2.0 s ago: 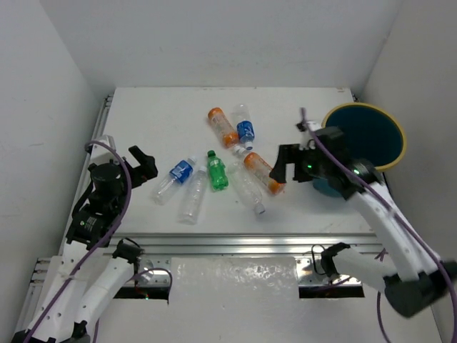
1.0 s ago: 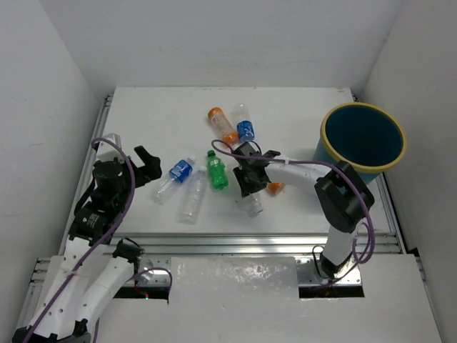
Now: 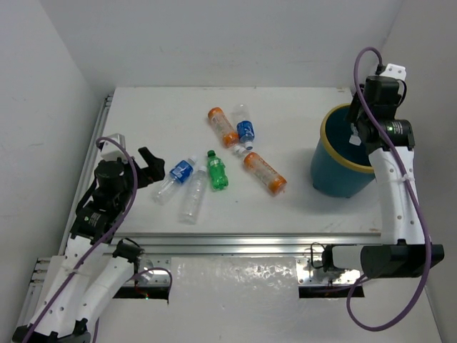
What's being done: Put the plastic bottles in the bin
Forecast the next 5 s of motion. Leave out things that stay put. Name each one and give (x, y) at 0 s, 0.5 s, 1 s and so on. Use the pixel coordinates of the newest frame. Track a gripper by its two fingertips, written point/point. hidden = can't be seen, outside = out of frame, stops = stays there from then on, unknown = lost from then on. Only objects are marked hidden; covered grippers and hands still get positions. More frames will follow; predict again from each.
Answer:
clear unlabeled bottle: (359, 119) hidden (354, 153) (354, 153) hidden hidden hidden (354, 153) (354, 153) (354, 153) hidden
orange-label bottle: (263, 171) (263, 171) (263, 171) (264, 178) (317, 109) (349, 136) (369, 153) stops
green bottle: (217, 171) (217, 171) (217, 171) (217, 171) (217, 171) (217, 171) (217, 171) (217, 171) (219, 170) (229, 170) (291, 111)
robot's right gripper: (357, 112)/(375, 117) (330, 109)/(361, 116) (258, 164)/(280, 155) (260, 185)/(269, 180) (300, 118)/(314, 117) (343, 110)/(371, 118) (281, 125)/(308, 123) (218, 175)/(238, 169) (212, 175)/(229, 170) (223, 183)/(236, 179) (292, 123)/(310, 122)

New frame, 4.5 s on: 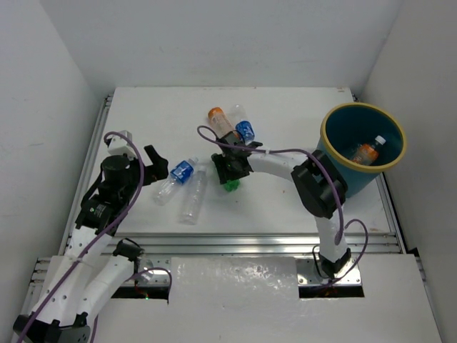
green bottle: (226, 173) (287, 113) (366, 107) (349, 154) hidden hidden hidden hidden hidden hidden hidden
clear unlabeled bottle: (193, 196) (193, 196) (193, 196) (193, 196) (193, 196) (199, 195) (232, 175) (252, 175) (264, 167) (346, 117) (344, 148)
robot's left gripper: (140, 167)/(165, 161) (140, 167)/(164, 161) (140, 167)/(165, 161) (149, 171)/(174, 165) (178, 189)/(202, 189) (195, 204)/(207, 205) (229, 191)/(239, 194) (251, 187)/(258, 192) (247, 178)/(263, 188) (161, 155)/(187, 148) (154, 161)/(180, 157)
robot's right gripper: (222, 181)/(234, 177) (280, 128)/(297, 126) (356, 117)/(376, 123) (345, 119)/(377, 127) (309, 138)/(337, 141) (307, 139)/(334, 140) (278, 157)/(296, 158) (249, 166)/(262, 163) (246, 164)/(254, 162) (345, 99)/(361, 104) (356, 111)/(386, 123)

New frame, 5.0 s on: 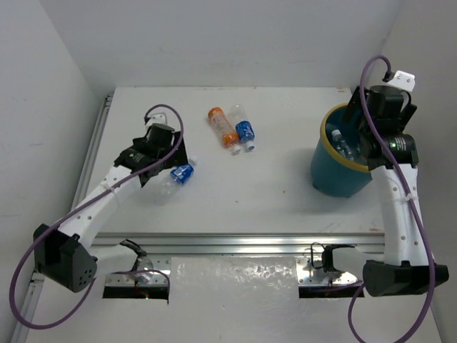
blue-label bottle: (174, 180) (174, 180) (199, 171) (229, 166) (257, 159) (362, 113) (351, 136) (345, 130) (345, 135) stops
orange-label bottle: (224, 129) (224, 129) (224, 129) (224, 129) (224, 129) (224, 129) (224, 129) (224, 129) (219, 132) (201, 148) (214, 173)
robot's left gripper: (154, 161)/(180, 157) (161, 180)/(181, 181) (195, 178)/(203, 179) (238, 174)/(242, 176) (234, 168)/(248, 172) (180, 160)/(205, 161) (189, 157)/(214, 155) (213, 119)/(235, 113) (207, 128)/(226, 124) (195, 147)/(205, 144) (216, 168)/(224, 170)
robot's right gripper: (356, 111)/(386, 123) (332, 119)/(361, 125) (280, 145)/(295, 146) (242, 154)/(252, 151) (241, 150)/(246, 149) (373, 92)/(385, 98) (353, 102)/(384, 114) (312, 153)/(337, 159) (305, 170)/(329, 173) (295, 170)/(315, 171) (264, 162)/(274, 159)

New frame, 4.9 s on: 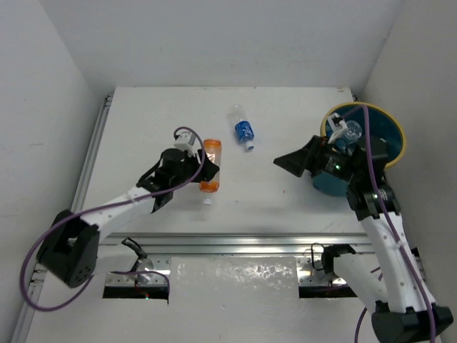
blue-label bottle: (345, 135) (345, 135) (345, 135) (345, 135) (345, 135) (344, 136) (344, 137) (344, 137) (338, 134) stops
orange-label bottle: (211, 169) (227, 183) (233, 182) (371, 76) (378, 108) (374, 134) (375, 147) stops
blue-label bottle: (241, 128) (240, 128) (240, 128) (240, 128) (240, 128) (240, 128) (241, 128) (240, 130) (226, 163) (230, 171) (235, 170)
robot's left gripper: (207, 167)/(217, 168) (229, 181)/(232, 187) (230, 175)/(238, 186) (200, 176)/(219, 176) (201, 184)/(220, 185) (198, 179)/(219, 177) (221, 128)/(243, 120) (232, 137)/(249, 134) (221, 169)/(231, 169) (233, 181)/(238, 187) (239, 186)/(243, 196)
robot's right gripper: (274, 161)/(285, 159) (232, 170)/(246, 166) (231, 166)/(238, 164) (383, 56)/(402, 63) (382, 83)/(398, 86) (366, 111)/(399, 121) (319, 140)/(346, 146) (307, 167)/(331, 166) (293, 166)/(313, 166) (250, 167)/(260, 166) (227, 166)/(230, 165)

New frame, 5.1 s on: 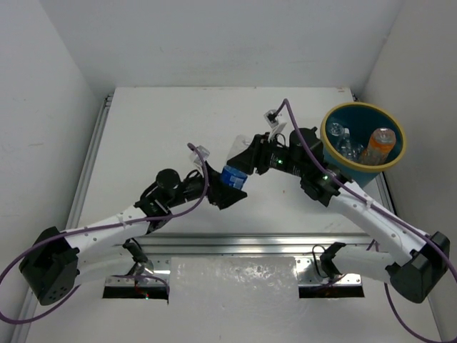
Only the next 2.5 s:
blue-label bottle: (236, 169) (353, 119) (347, 133) (350, 139) stops
robot's left gripper: (236, 181)/(246, 192) (179, 170)/(203, 169) (167, 176)/(193, 178) (132, 159)/(158, 148) (101, 158)/(128, 143) (94, 168)/(122, 154)
robot's right gripper: (229, 161)/(235, 159) (348, 92)/(364, 96) (350, 100)/(383, 110) (334, 117)/(366, 123) (346, 184)/(380, 183) (346, 200)/(380, 199)

